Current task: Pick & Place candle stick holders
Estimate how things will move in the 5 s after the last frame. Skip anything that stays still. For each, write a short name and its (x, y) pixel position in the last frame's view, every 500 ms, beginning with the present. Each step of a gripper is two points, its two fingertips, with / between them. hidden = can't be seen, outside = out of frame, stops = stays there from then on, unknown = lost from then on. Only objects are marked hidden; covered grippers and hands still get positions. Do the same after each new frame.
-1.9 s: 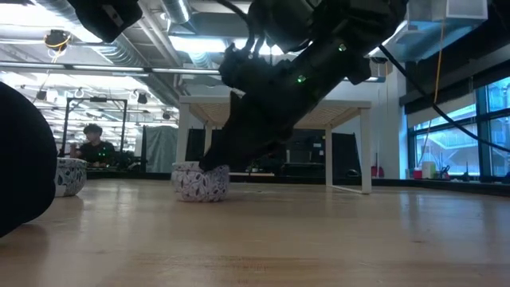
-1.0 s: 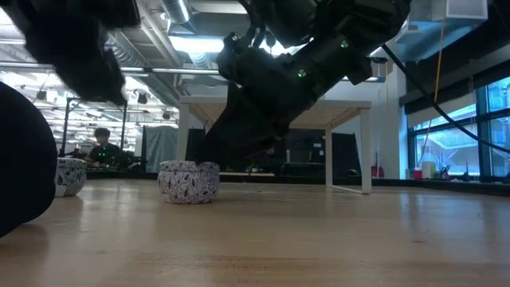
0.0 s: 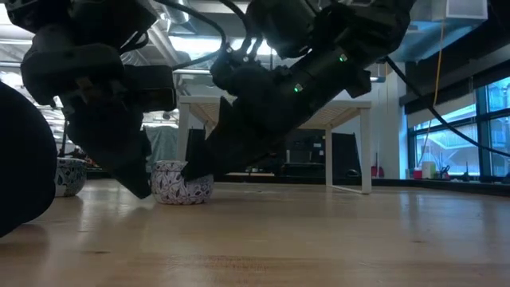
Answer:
purple patterned ceramic candle holder: (182, 183) (180, 175) (176, 172) (173, 168) (170, 165) (171, 168) (172, 170) (174, 176) (175, 182) stops
robot's left gripper: (149, 192)/(149, 192) (161, 184)/(161, 184) (136, 193)/(136, 193) (134, 201)/(134, 201) (145, 197)/(145, 197) stops
robot's right gripper: (187, 176)/(198, 179) (177, 168)/(194, 167) (177, 172)/(193, 172) (175, 197)/(191, 192) (162, 181)/(182, 179) (161, 184)/(179, 183) (166, 193)/(182, 193) (167, 195)/(181, 195) (163, 194)/(183, 193) (150, 186)/(174, 187) (145, 190)/(170, 190)

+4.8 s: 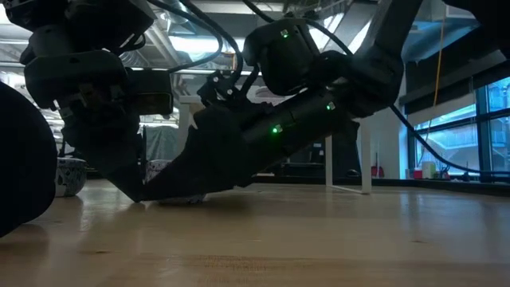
purple patterned ceramic candle holder: (175, 182) (178, 179) (181, 177) (213, 141) (248, 81) (303, 26) (331, 18) (337, 39) (335, 58) (333, 70) (328, 72)
robot's left gripper: (141, 197)/(141, 197) (141, 197)/(141, 197) (139, 198)/(139, 198) (131, 197)/(131, 197) (131, 194)/(131, 194) (133, 193)/(133, 193) (138, 189)/(138, 189) (139, 189)/(139, 189) (139, 186)/(139, 186) (142, 184)/(142, 184) (165, 143)/(165, 143)
robot's right gripper: (145, 190)/(171, 190) (147, 192)/(170, 191) (149, 191)/(168, 196) (184, 149)/(196, 162) (221, 91)/(227, 108) (284, 32)/(288, 43) (317, 26)/(324, 29) (317, 55)/(325, 52) (319, 52)/(326, 58) (315, 72)/(315, 82) (315, 73)/(312, 83)

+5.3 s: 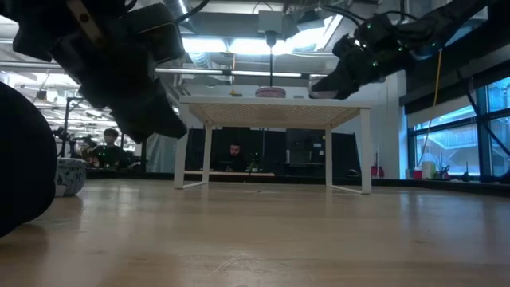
robot's left gripper: (182, 131)/(182, 131) (193, 116)/(193, 116) (192, 116)/(192, 116) (189, 115)/(189, 115) (187, 114)/(187, 114) (187, 114)/(187, 114) (188, 112)/(188, 112) (188, 112)/(188, 112) (188, 112)/(188, 112) (183, 108)/(183, 108) (183, 93)/(183, 93)
robot's right gripper: (310, 89)/(308, 96) (310, 99)/(308, 105) (305, 112)/(305, 117) (305, 114)/(306, 120) (303, 113)/(304, 119) (303, 114)/(304, 119) (303, 114)/(304, 119) (303, 113)/(304, 120) (309, 98)/(310, 106) (312, 81)/(315, 88) (313, 55)/(316, 66)

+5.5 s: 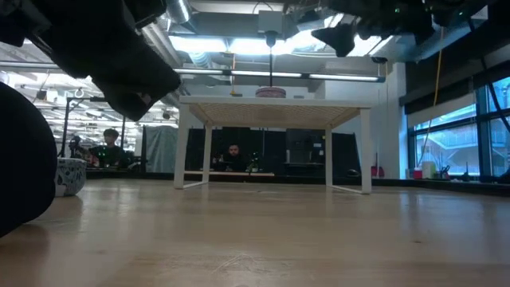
robot's left gripper: (172, 82)/(172, 82) outside outside outside outside outside outside outside outside outside outside
robot's right gripper: (327, 6)/(310, 33) outside outside outside outside outside outside outside outside outside outside

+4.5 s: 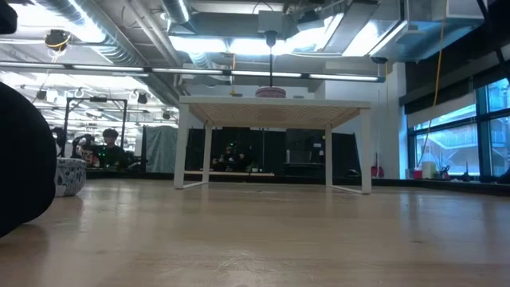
black headset: (22, 155) (22, 155) (22, 155) (22, 155) (23, 155) (23, 155) (24, 155) (19, 127) (26, 110) (20, 108) (22, 137)
robot's left gripper: outside outside outside outside outside outside outside outside (78, 130)/(76, 130) (127, 36)/(126, 36) outside

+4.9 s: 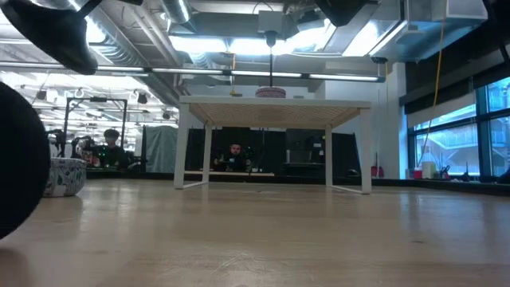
black headset: (21, 132) (25, 158) (19, 158) (2, 156) hidden (16, 156) (23, 159) (22, 158) (11, 153) (1, 143) (1, 136)

